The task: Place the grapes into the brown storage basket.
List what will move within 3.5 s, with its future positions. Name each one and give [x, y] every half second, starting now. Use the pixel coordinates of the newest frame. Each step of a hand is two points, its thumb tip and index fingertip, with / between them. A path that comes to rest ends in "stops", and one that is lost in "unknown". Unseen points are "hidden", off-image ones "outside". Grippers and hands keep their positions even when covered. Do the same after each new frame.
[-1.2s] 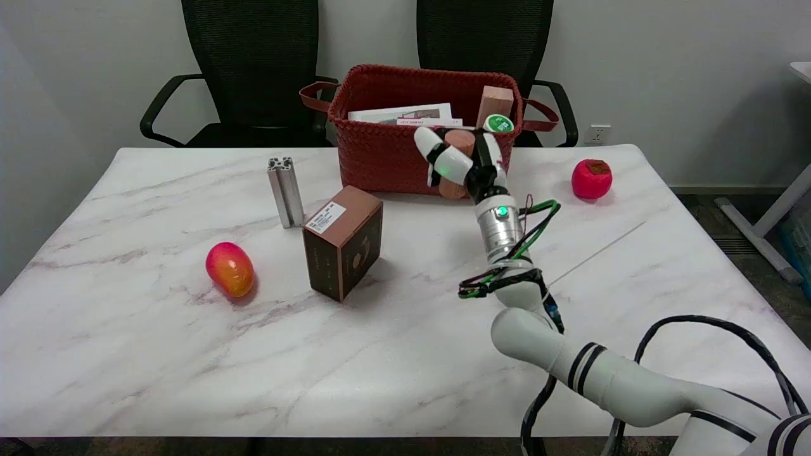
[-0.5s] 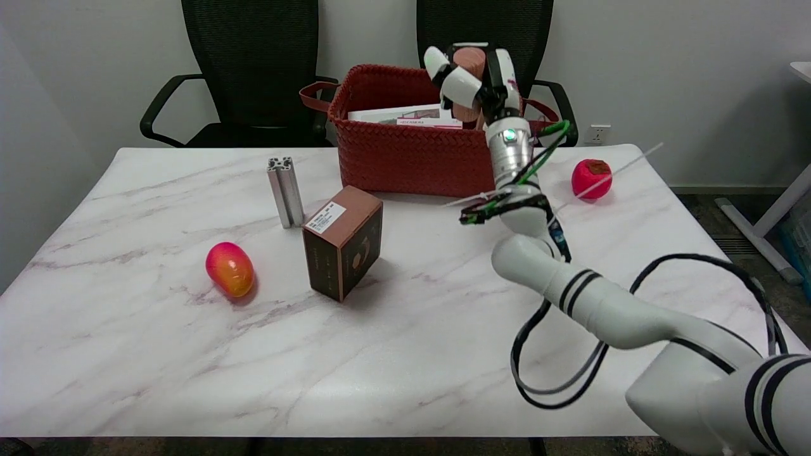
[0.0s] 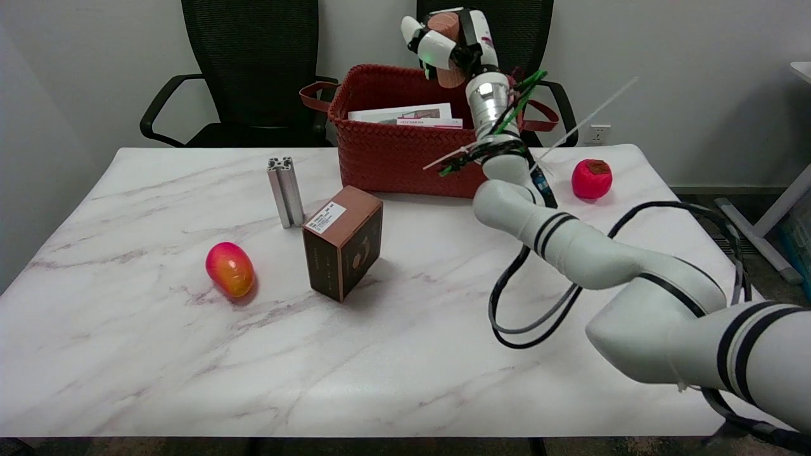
peach-colored cylinder: [447, 49] [447, 59] [446, 68] [461, 97] hidden hidden hidden hidden
white five-fingered robot hand: [407, 22]/[430, 15] [408, 46]/[430, 32] [409, 71]/[430, 48] [420, 81]/[440, 53] [415, 81]/[452, 36] [398, 73]/[464, 6] [437, 56]/[539, 1] [476, 103]/[607, 11]

